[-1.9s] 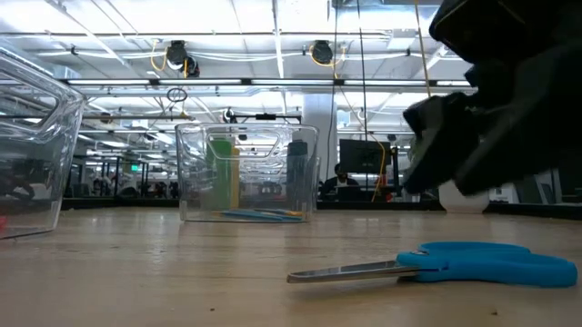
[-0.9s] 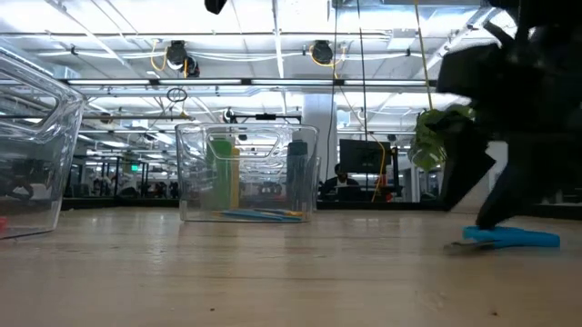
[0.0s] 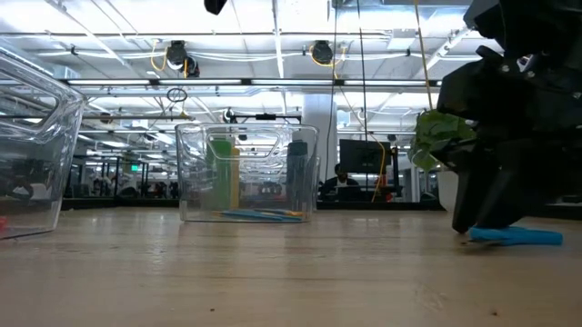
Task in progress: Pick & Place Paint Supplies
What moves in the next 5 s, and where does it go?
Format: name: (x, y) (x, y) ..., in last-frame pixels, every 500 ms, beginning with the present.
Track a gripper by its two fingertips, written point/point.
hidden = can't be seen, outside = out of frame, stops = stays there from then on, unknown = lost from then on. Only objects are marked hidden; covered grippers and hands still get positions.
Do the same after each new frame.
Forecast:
blue-handled scissors: (512, 237) (471, 232) (456, 191) (402, 84) (389, 66) (377, 48) (366, 39) (331, 30) (257, 4) (5, 13) hidden
robot's left gripper: outside outside outside (311, 10)/outside (327, 39)/(346, 3) (334, 27)/outside (340, 18)/(346, 5) (341, 13)/(342, 11) outside outside outside
robot's right gripper: (477, 230)/(461, 226) (470, 229)/(470, 229) (440, 173)/(440, 173) (398, 83)/(398, 83) (385, 53)/(385, 53) (383, 43)/(383, 43) (383, 43)/(383, 43) (383, 43)/(384, 43) (403, 2)/(402, 16) stops

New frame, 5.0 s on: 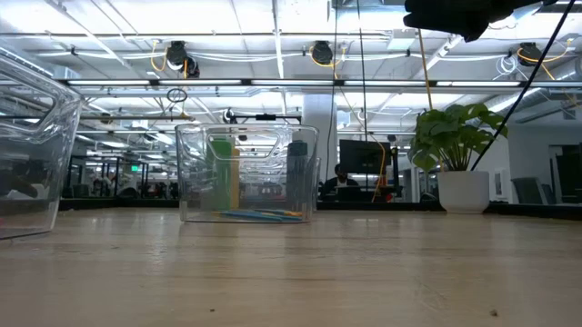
robot's left gripper: outside outside outside outside outside outside (208, 5)/outside (157, 44)/(145, 27) (150, 49)/(136, 32) (151, 67)/(137, 51) (148, 56)/(131, 39)
robot's right gripper: (402, 4)/(402, 17) (402, 4)/(402, 17) (402, 4)/(402, 17) (403, 4)/(402, 17) (403, 4)/(402, 17) (403, 4)/(402, 16) outside outside/(438, 1) (462, 26)/(457, 37) (470, 32)/(464, 44) (496, 31)/(478, 44)

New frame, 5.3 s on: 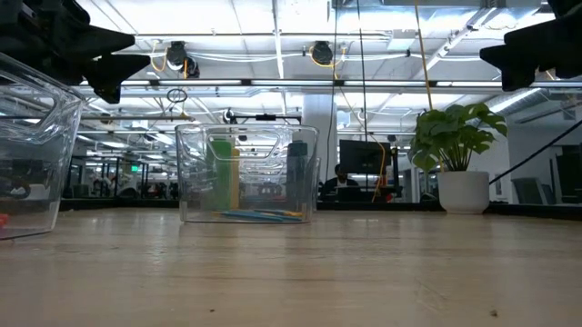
robot's right gripper: (499, 28)/(480, 43) (480, 27)/(466, 41) (464, 36)/(454, 48) (463, 36)/(450, 49) (459, 52)/(448, 62) (460, 68)/(448, 77) (461, 79)/(449, 87) (462, 86)/(450, 93) (462, 87)/(450, 94) (462, 89)/(450, 96) (459, 102)/(449, 107)

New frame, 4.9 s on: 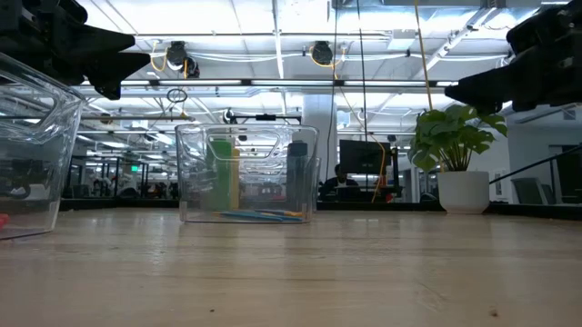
robot's right gripper: (462, 98)/(450, 103) (459, 109)/(449, 113) (466, 90)/(452, 97) (465, 83)/(451, 90) stops

